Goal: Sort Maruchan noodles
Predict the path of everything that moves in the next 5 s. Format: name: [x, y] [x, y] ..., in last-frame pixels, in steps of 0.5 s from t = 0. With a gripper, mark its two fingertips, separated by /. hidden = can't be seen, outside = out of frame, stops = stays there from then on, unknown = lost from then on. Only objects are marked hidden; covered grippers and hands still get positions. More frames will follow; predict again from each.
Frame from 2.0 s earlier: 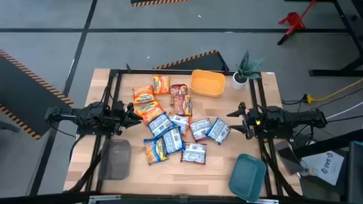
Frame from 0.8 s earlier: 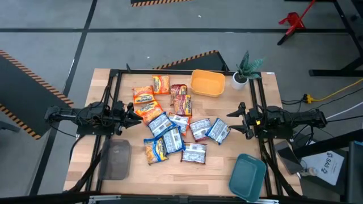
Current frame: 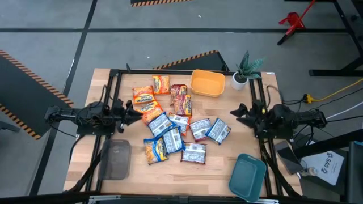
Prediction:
blue noodle packet: [218, 131] [218, 131] [218, 131] [218, 131] [218, 132] [215, 135] [215, 137] [214, 139] [218, 140] [237, 159] [249, 179]
robot's left gripper: [143, 114]/[142, 117] [140, 98]/[140, 100] [135, 92]/[134, 94] [138, 97]/[136, 97] [166, 98]/[165, 101] [173, 105]/[172, 108] [175, 109]/[175, 112] [175, 108]/[175, 111] [175, 111]/[174, 114] stops
robot's right gripper: [236, 118]/[230, 113] [240, 97]/[236, 96] [224, 112]/[228, 107] [217, 134]/[221, 126] [223, 130]/[226, 122] [220, 134]/[223, 127] [217, 136]/[218, 131] [216, 136]/[216, 134] [220, 134]/[220, 132] [242, 157]/[242, 155] [252, 179]/[253, 176]

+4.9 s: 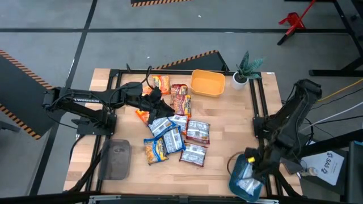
blue noodle packet: [173, 141] [173, 141] [173, 141] [173, 141] [173, 141] [173, 141] [173, 141] [172, 141] [172, 142] [172, 142] [181, 144]
robot's left gripper: [175, 111]/[174, 114] [175, 109]/[175, 112] [175, 109]/[175, 112] [166, 122]/[166, 125] [157, 136]/[157, 140] [167, 142]/[168, 144] [167, 142]/[168, 144] [167, 141]/[168, 143] [168, 140]/[169, 142] [170, 139]/[170, 141] [168, 126]/[168, 128]
robot's right gripper: [252, 176]/[253, 173] [251, 180]/[252, 177] [250, 181]/[251, 172] [227, 154]/[229, 147] [189, 135]/[193, 131] [182, 138]/[186, 134] [181, 135]/[186, 131] [175, 140]/[179, 136] [174, 142]/[178, 138] [176, 143]/[176, 143] [181, 141]/[182, 141]

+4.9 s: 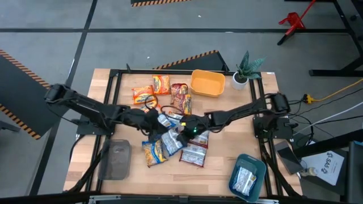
blue noodle packet: [243, 181] [243, 181] [243, 180] [242, 177] [242, 173] stops
blue noodle packet: [172, 142] [216, 153] [246, 161] [248, 160] [249, 159] stops
teal plastic container: [247, 177] [247, 177] [247, 175] [246, 172] [246, 169] stops
robot's left gripper: [168, 129]/[168, 130] [167, 118]/[167, 119] [167, 114]/[167, 115] [167, 110]/[167, 112] [166, 109]/[167, 110] [166, 114]/[167, 115] [150, 141]/[150, 143] [149, 148]/[149, 148] [145, 149]/[145, 149] stops
robot's right gripper: [177, 140]/[177, 140] [215, 151]/[215, 151] [254, 158]/[254, 157] [255, 154]/[255, 153] [253, 154]/[253, 154] [253, 159]/[254, 152] [233, 148]/[236, 140] [192, 143]/[196, 137] [177, 149]/[180, 145] [164, 153]/[169, 148] [165, 152]/[170, 148]

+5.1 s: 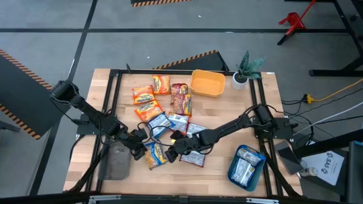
blue and yellow noodle packet: [154, 155] [152, 154] [149, 154] [147, 153] [147, 153] [147, 153] [147, 153] [148, 151] [173, 153] [209, 160] [245, 169]
robot's left gripper: [144, 150]/[144, 150] [144, 150]/[144, 150] [143, 149]/[143, 149] [143, 147]/[143, 147] [143, 147]/[143, 147] [143, 147]/[143, 147] [146, 147]/[146, 147] [148, 146]/[148, 146] [148, 140]/[149, 140] [149, 135]/[149, 136] [150, 132]/[150, 132]
robot's right gripper: [165, 153]/[169, 149] [162, 153]/[166, 149] [160, 152]/[166, 146] [158, 152]/[164, 147] [158, 155]/[157, 144] [154, 159]/[151, 148] [153, 155]/[151, 148] [154, 152]/[153, 150] [171, 150]/[170, 147] [225, 167]/[224, 163] [248, 172]/[246, 169]

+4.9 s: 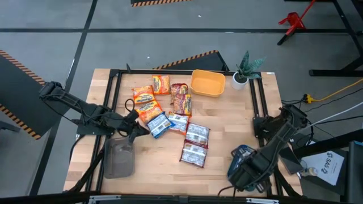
robot's left gripper: [150, 132]/[150, 133] [150, 129]/[150, 130] [150, 129]/[151, 130] [150, 128]/[151, 129] [150, 128]/[151, 129] [150, 128]/[151, 129] [151, 127]/[151, 128] [151, 126]/[151, 126] [148, 124]/[148, 124] [150, 122]/[150, 122] [152, 126]/[152, 126]
robot's right gripper: [249, 173]/[247, 170] [255, 172]/[252, 169] [257, 174]/[254, 172] [257, 176]/[254, 174] [260, 177]/[252, 171] [249, 176]/[245, 165] [229, 170]/[232, 164] [185, 137]/[190, 134] [159, 130]/[166, 130] [162, 133]/[169, 135] [161, 130]/[168, 132]

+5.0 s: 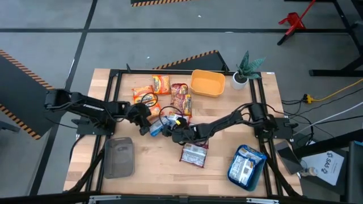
blue noodle packet: [160, 125] [160, 126] [161, 127] [161, 128] [162, 131] [163, 134] [169, 139] [198, 150] [228, 162] [245, 169] [246, 171]
robot's left gripper: [152, 126]/[152, 126] [152, 126]/[152, 126] [155, 125]/[155, 125] [156, 124]/[156, 124] [157, 126]/[157, 126] [155, 120]/[155, 120] [151, 114]/[151, 114] [151, 109]/[151, 109] [151, 106]/[151, 106] [151, 102]/[151, 102] [151, 100]/[151, 100]
robot's right gripper: [161, 130]/[168, 132] [156, 126]/[163, 129] [162, 122]/[168, 126] [162, 124]/[167, 127] [163, 126]/[164, 127] [160, 129]/[161, 129] [173, 133]/[174, 133] [223, 154]/[223, 153] [243, 167]/[244, 167] [247, 165]/[248, 164] [251, 171]/[258, 166]

